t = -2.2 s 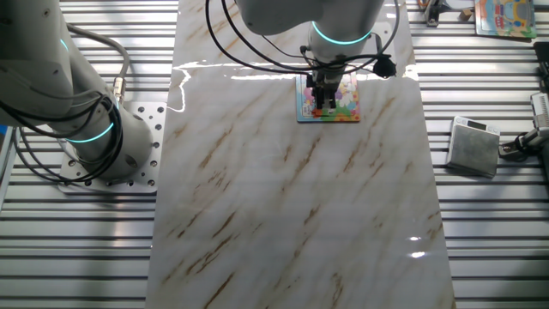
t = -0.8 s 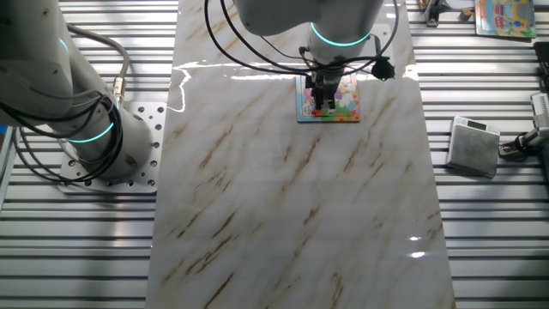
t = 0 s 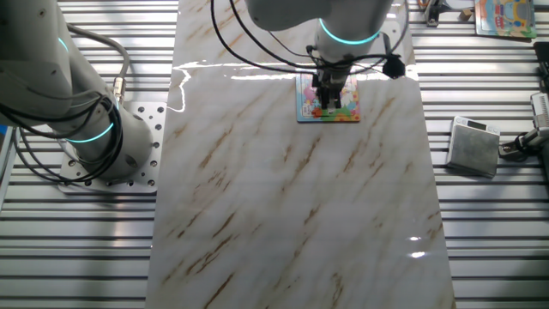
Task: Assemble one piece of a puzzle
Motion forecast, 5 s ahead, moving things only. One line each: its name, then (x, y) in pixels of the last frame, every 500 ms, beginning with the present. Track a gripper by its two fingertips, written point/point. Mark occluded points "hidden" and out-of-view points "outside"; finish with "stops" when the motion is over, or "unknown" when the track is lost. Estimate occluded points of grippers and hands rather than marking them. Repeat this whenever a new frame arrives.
gripper: (322, 102)/(322, 102) (324, 110)/(324, 110) (326, 114)/(326, 114) (328, 117)/(328, 117) stops

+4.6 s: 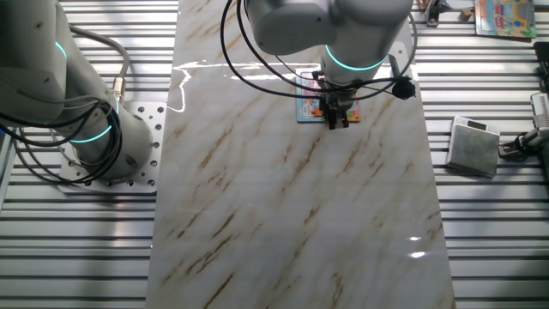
gripper: (328, 119)/(328, 119) (328, 119)/(328, 119) (328, 119)/(328, 119) (326, 116)/(326, 116) (327, 112)/(327, 112) (326, 110)/(326, 110) (324, 109)/(324, 109) (325, 109)/(325, 109) (331, 109)/(331, 109) (334, 109)/(334, 109) (335, 110)/(335, 110)

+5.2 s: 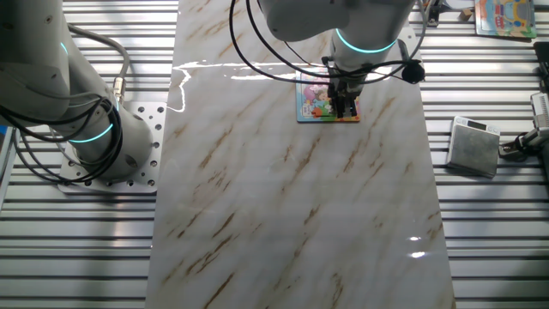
gripper: (336, 110)/(336, 110) (336, 110)/(336, 110) (337, 110)/(337, 110) (336, 108)/(336, 108) (331, 107)/(331, 107) (327, 108)/(327, 108) (326, 109)/(326, 109) (325, 107)/(325, 107) stops

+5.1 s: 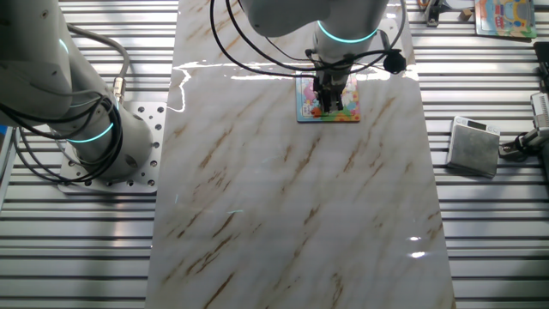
gripper: (324, 105)/(324, 105) (324, 104)/(324, 104) (325, 102)/(325, 102) (325, 102)/(325, 102) (325, 102)/(325, 102) (325, 102)/(325, 102) (325, 102)/(325, 102) (325, 102)/(325, 102) (323, 107)/(323, 107) (320, 113)/(320, 113) (320, 117)/(320, 117)

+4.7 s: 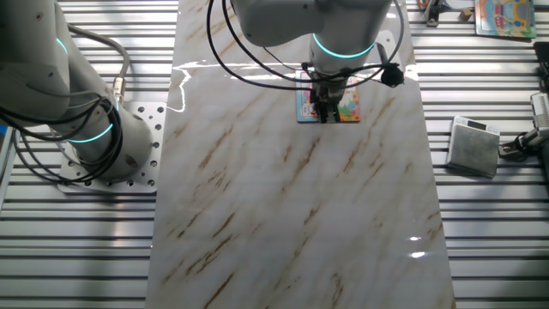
gripper: (320, 114)/(320, 114) (320, 118)/(320, 118) (320, 119)/(320, 119) (319, 114)/(319, 114) (320, 112)/(320, 112) (317, 111)/(317, 111) (320, 110)/(320, 110) (333, 108)/(333, 108) (337, 102)/(337, 102) (341, 86)/(341, 86) (339, 83)/(339, 83)

